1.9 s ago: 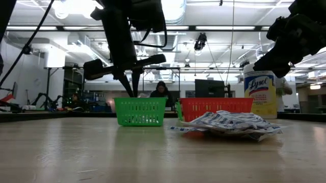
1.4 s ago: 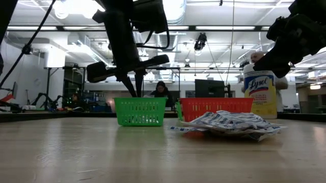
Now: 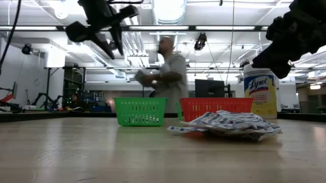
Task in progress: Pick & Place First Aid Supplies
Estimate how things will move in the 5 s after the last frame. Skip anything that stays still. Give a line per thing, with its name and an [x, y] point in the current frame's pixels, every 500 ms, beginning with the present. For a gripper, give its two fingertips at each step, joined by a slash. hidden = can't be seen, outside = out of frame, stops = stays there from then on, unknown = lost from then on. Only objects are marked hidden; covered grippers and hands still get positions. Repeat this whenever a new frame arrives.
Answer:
robot's left gripper: [117, 56]/[124, 53] [95, 61]/[101, 57] [81, 65]/[85, 59] [82, 48]/[84, 42] [76, 56]/[77, 51] [73, 71]/[74, 65] [76, 55]/[73, 50] [71, 51]/[66, 44] stops
robot's right gripper: [253, 63]/[252, 66] [243, 37]/[242, 41] [242, 26]/[241, 31] [242, 13]/[240, 18] outside/[236, 3] outside outside outside [243, 8]/[242, 16] [249, 63]/[248, 70] [254, 97]/[253, 102]

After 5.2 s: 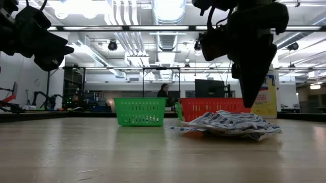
white and blue gauze packet: [244, 119] [244, 119] [248, 120] [253, 118] [257, 120] [260, 122] [262, 122] [266, 120] stops
robot's right gripper: [249, 101]/[248, 105] [251, 109]/[250, 112] [251, 119]/[250, 121] [251, 121]/[250, 122] [254, 122]/[254, 122] [254, 122]/[254, 122] [256, 122]/[255, 123] [267, 118]/[265, 122] [265, 111]/[262, 114] [246, 112]/[241, 113] [253, 111]/[241, 112]

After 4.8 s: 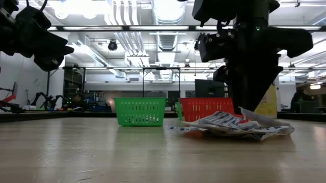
white and blue gauze packet: [266, 121] [266, 121] [265, 124] [263, 126] [266, 123] [285, 128] [297, 131] [300, 131] stops
robot's right gripper: [249, 112]/[240, 113] [251, 109]/[238, 111] [258, 127]/[244, 128] [258, 128]/[249, 129] [257, 129]/[254, 129] [268, 129]/[268, 129] [290, 120]/[290, 120] [296, 123]/[296, 123] [299, 123]/[290, 124] [299, 132]/[289, 133] [292, 135]/[289, 135]

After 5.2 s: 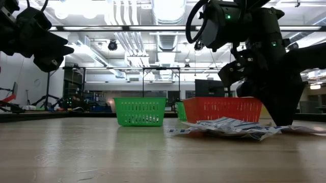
white and blue gauze packet: [300, 130] [296, 121] [266, 76] [211, 83] [215, 99] [219, 114] hidden hidden hidden hidden hidden
robot's right gripper: [292, 135]/[292, 135] [296, 113]/[296, 113] [262, 71]/[262, 71] [213, 75]/[213, 75] [220, 98]/[220, 98] [222, 109]/[222, 109] [223, 112]/[223, 112] [218, 105]/[218, 105] [199, 99]/[199, 99] [193, 99]/[193, 99] [192, 100]/[192, 100]

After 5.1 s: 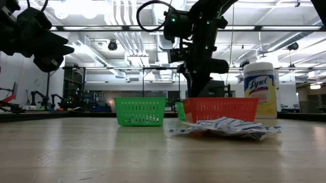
robot's right gripper: [191, 100]/[191, 100] [193, 99]/[193, 99] [214, 66]/[214, 66] [259, 58]/[259, 58] [296, 77]/[296, 77] [309, 84]/[307, 86] [312, 86]/[308, 90] [255, 78]/[274, 80] [249, 90]/[272, 95] [246, 102]/[271, 108] [251, 109]/[277, 114]

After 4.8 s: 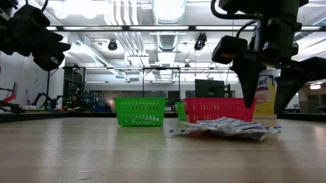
white and blue gauze packet: [256, 128] [256, 128] [256, 128] [256, 128] [256, 128] [256, 128] [257, 128] [274, 128] [295, 128] [304, 129] [304, 129]
robot's right gripper: [250, 107]/[275, 112] [250, 109]/[277, 114] [252, 110]/[277, 115] [249, 111]/[274, 117] [243, 105]/[267, 112] [248, 110]/[274, 110] [259, 117]/[285, 114] [259, 128]/[286, 127] [318, 127]/outside outside outside

